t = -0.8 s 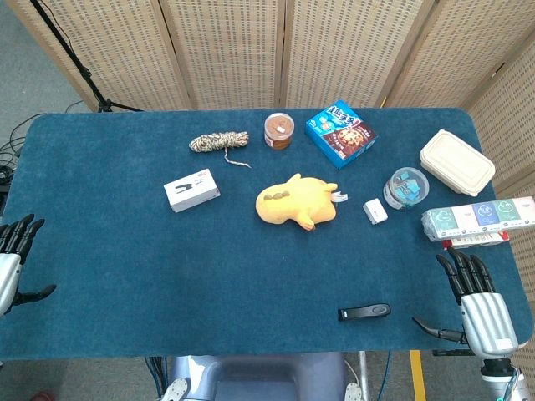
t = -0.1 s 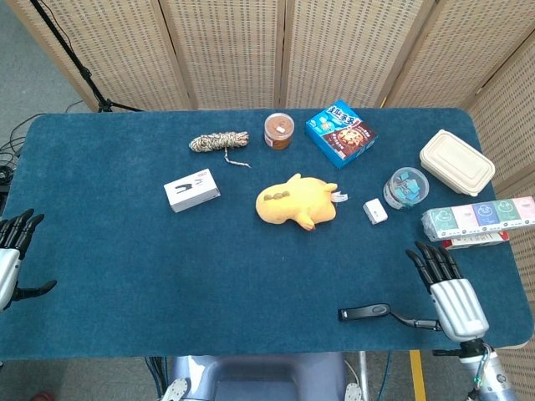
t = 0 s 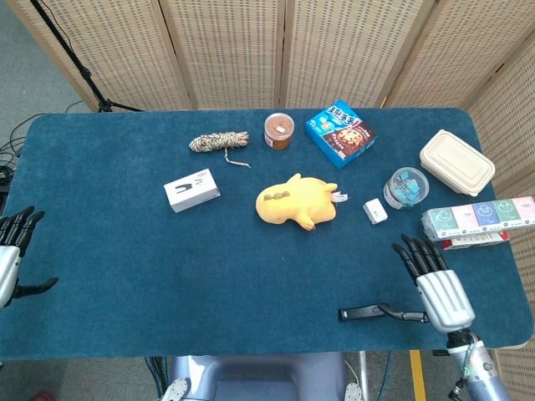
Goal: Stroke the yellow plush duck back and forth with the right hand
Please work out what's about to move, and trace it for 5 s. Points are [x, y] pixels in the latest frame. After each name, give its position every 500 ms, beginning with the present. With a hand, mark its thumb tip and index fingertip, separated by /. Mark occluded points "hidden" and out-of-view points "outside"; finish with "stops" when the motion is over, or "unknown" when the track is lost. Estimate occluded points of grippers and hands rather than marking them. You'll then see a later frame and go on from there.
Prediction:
yellow plush duck: [298, 201] [298, 201] [298, 201] [298, 201] [298, 201] [298, 201] [298, 201] [298, 201] [299, 201] [306, 201] [308, 202]
left hand: [58, 278]/[44, 211] [56, 272]/[40, 206] [52, 270]/[35, 203] [48, 266]/[28, 199] [45, 263]/[25, 196] [48, 264]/[30, 198] [53, 264]/[35, 198] [54, 264]/[37, 198] [53, 263]/[36, 197] [56, 265]/[40, 198] [59, 266]/[44, 200]
right hand: [379, 306]/[393, 244] [280, 287]/[281, 225] [231, 246]/[238, 190] [216, 223]/[226, 172] [223, 212]/[236, 166] [247, 200]/[265, 159] [248, 198]/[267, 155] [239, 204]/[256, 159] [238, 209]/[253, 166] [261, 203]/[280, 164] [275, 200]/[295, 163]

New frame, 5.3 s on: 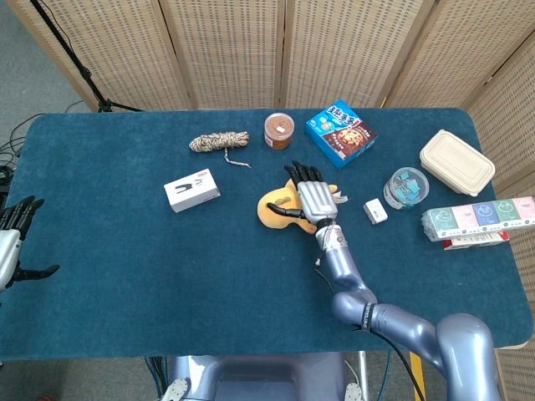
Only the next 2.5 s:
yellow plush duck: [299, 204] [299, 203] [302, 201] [310, 199] [303, 204] [300, 205]
right hand: [267, 204]/[285, 166] [240, 218]/[254, 173] [248, 213]/[264, 172] [275, 196]/[296, 162] [268, 205]/[287, 168] [262, 214]/[279, 168]

